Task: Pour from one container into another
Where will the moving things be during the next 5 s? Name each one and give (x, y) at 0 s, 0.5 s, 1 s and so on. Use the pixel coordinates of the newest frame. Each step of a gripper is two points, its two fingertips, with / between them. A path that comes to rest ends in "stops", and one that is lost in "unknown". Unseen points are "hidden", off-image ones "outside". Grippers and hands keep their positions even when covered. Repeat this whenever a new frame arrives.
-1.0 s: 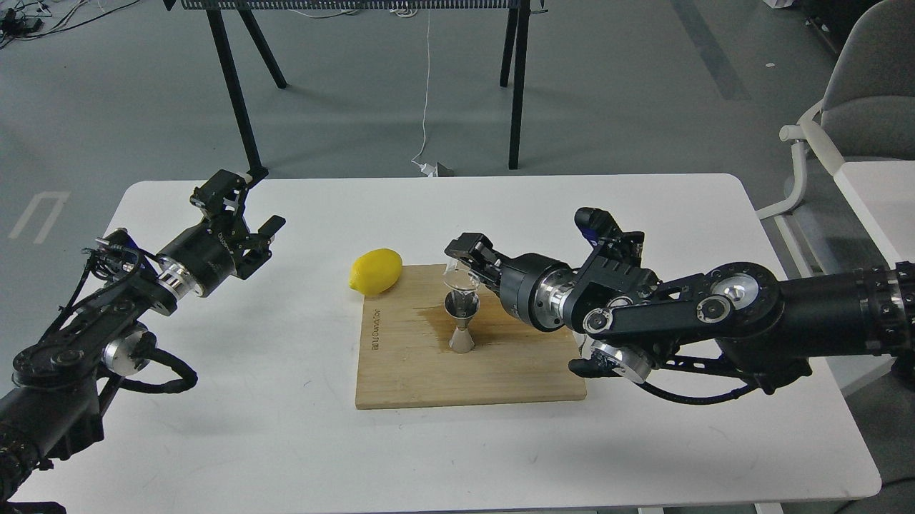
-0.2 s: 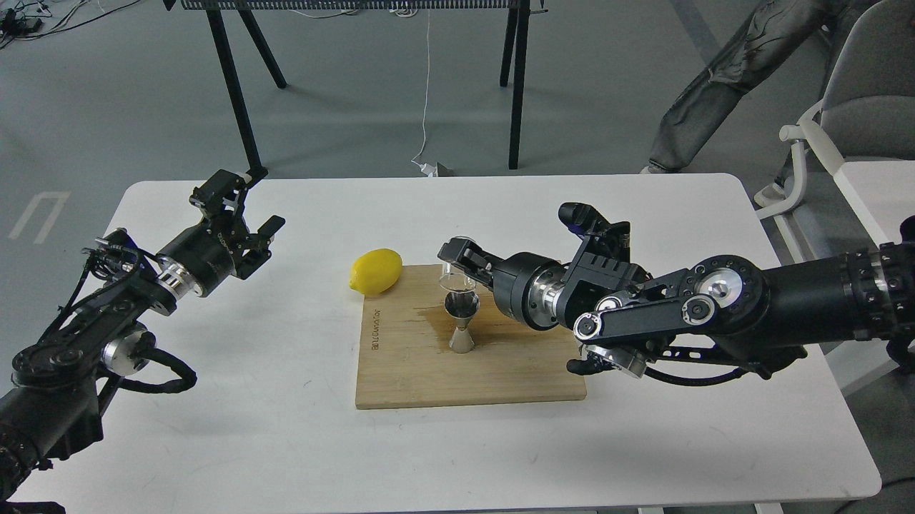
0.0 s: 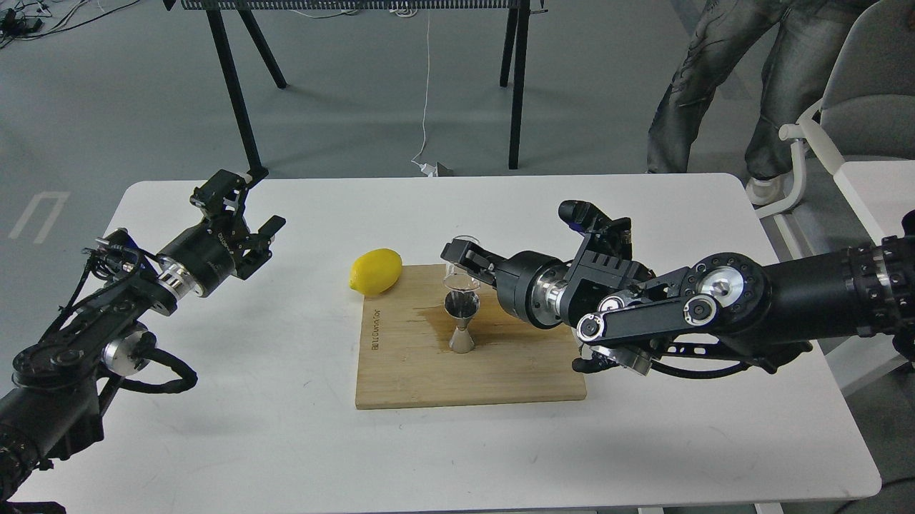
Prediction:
small clear glass cup: (462, 263) (477, 247) (537, 222) (641, 234) (729, 290) (738, 302) (703, 304) (700, 309) (698, 315) stops
robot's right gripper: (447, 250)/(470, 264) (459, 224)/(476, 246) (536, 190)/(527, 221) (667, 208)/(638, 228) (739, 280)/(709, 289) (747, 294)/(717, 300) (712, 295)/(683, 301) (709, 301)/(679, 307) (714, 307)/(677, 314) (716, 312)/(663, 324) (756, 332)/(699, 348)

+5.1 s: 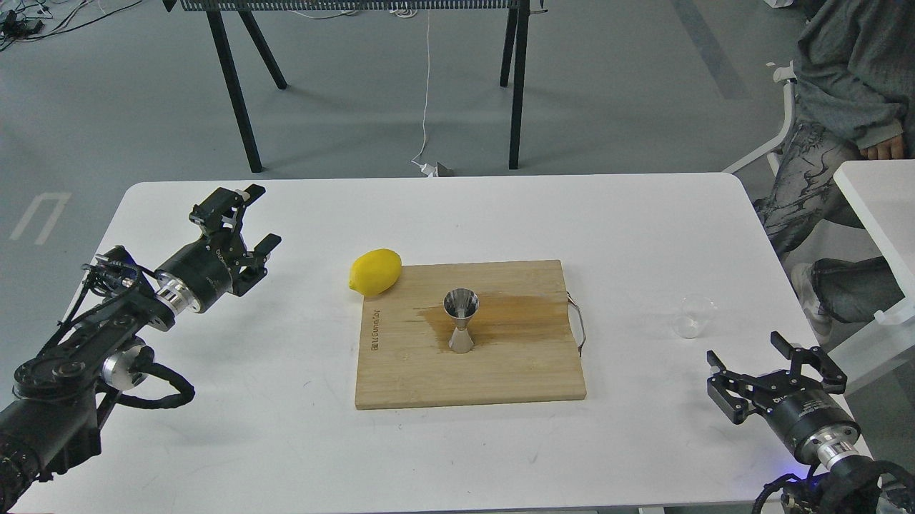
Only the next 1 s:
robot's left gripper: (262, 191)/(276, 235) (251, 193)/(269, 238) (218, 159)/(247, 205)
robot's right gripper: (770, 336)/(712, 352) (832, 208)/(758, 235) (817, 110)/(742, 147)

